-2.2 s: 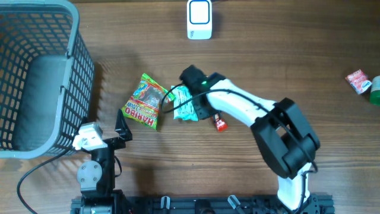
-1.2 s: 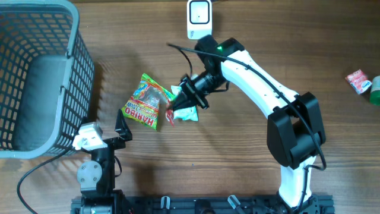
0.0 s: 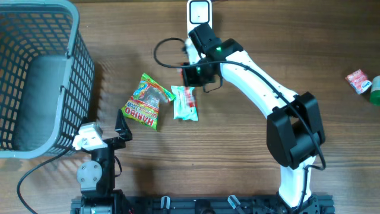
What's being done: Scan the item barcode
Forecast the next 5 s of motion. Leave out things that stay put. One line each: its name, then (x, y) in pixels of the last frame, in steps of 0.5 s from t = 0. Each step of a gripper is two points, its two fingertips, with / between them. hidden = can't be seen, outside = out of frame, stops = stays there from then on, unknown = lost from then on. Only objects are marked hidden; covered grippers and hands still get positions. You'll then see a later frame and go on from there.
red stick sachet: (187, 87) (205, 38) (202, 16) (235, 14) (306, 50) (348, 85) stops
teal wipes packet: (185, 103) (185, 103) (185, 103) (185, 103) (185, 103) (185, 103) (185, 103) (185, 103) (179, 102) (172, 102) (169, 97)
robot's right gripper: (186, 82)/(187, 82) (211, 29)/(211, 29) (209, 8)/(209, 8) (221, 6)/(221, 6) (346, 47)/(346, 47) (330, 35)/(354, 54) (185, 81)/(213, 79) (171, 100)/(195, 95) (178, 104)/(193, 100) (180, 99)/(182, 98) (166, 97)/(167, 97)

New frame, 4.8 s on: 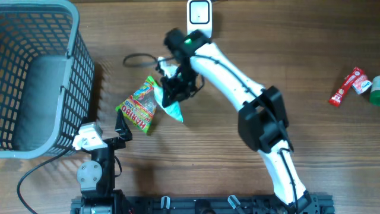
red stick sachet: (346, 87) (346, 87) (346, 87) (346, 87) (346, 87) (346, 87) (346, 87) (347, 90) (350, 98) stops
teal wipes packet: (168, 102) (170, 90) (174, 94) hidden hidden (210, 7) (274, 24) (335, 55) (346, 68) (348, 70) (348, 70)
robot's right gripper: (165, 106)/(167, 105) (166, 90)/(167, 92) (172, 95)/(174, 97) (207, 55)/(210, 54) outside (192, 6)/(194, 5) (267, 15)/(268, 13) (340, 68)/(356, 69) (246, 22)/(269, 35) (148, 96)/(169, 114) (134, 97)/(152, 115)

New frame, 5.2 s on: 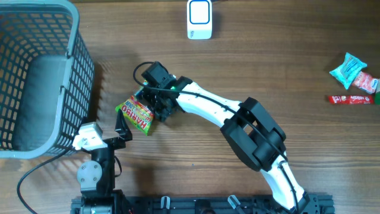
green Haribo candy bag: (144, 105) (171, 111) (190, 89) (199, 95) (208, 102) (213, 108) (214, 108) (219, 107) (224, 106) (218, 106) (218, 107)
robot's right gripper: (140, 102)/(153, 114) (174, 112)/(174, 113) (185, 93)/(186, 94) (200, 95)/(224, 107) (211, 76)/(211, 76) (220, 110)/(220, 110) (188, 97)/(217, 96) (195, 101)/(220, 101) (211, 108)/(211, 108) (209, 111)/(213, 109) (200, 114)/(222, 99)

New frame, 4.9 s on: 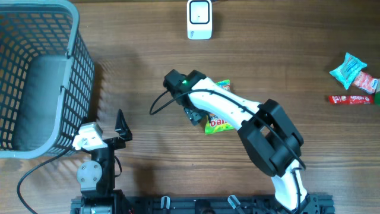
green Haribo candy bag: (217, 107) (219, 107) (193, 108) (166, 94) (153, 82) (155, 76) (180, 67) (185, 41) (184, 34) (195, 35) (200, 31)
robot's right gripper: (202, 115)/(224, 100) (208, 112)/(225, 102) (200, 114)/(201, 114) (162, 95)/(162, 94) (155, 86)/(154, 85) (153, 84)/(153, 84) (190, 56)/(190, 56) (179, 30)/(179, 31) (179, 20)/(180, 20) (197, 28)/(197, 28) (181, 35)/(181, 34)

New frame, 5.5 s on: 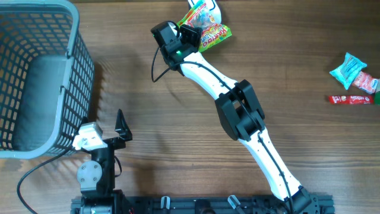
green Haribo candy bag: (204, 27) (194, 46) hidden (312, 93) stops
robot's right gripper: (199, 29)/(199, 29) (185, 52)/(185, 51) (275, 5)/(276, 5) (310, 81)/(329, 87) (350, 33)/outside outside outside (339, 108)/outside (309, 99)/(341, 104) (291, 103)/(321, 107) (284, 106)/(315, 110)

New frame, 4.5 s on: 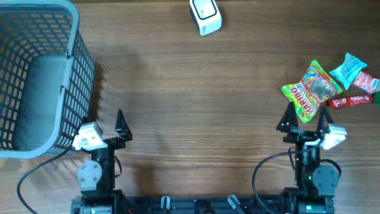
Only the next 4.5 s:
robot's left gripper: (89, 117)/(119, 110) (89, 117)/(119, 110) (89, 117)/(119, 110) (89, 117)/(119, 110) (97, 115)/(128, 112) stops
robot's right gripper: (291, 103)/(321, 107) (284, 106)/(315, 110) stops

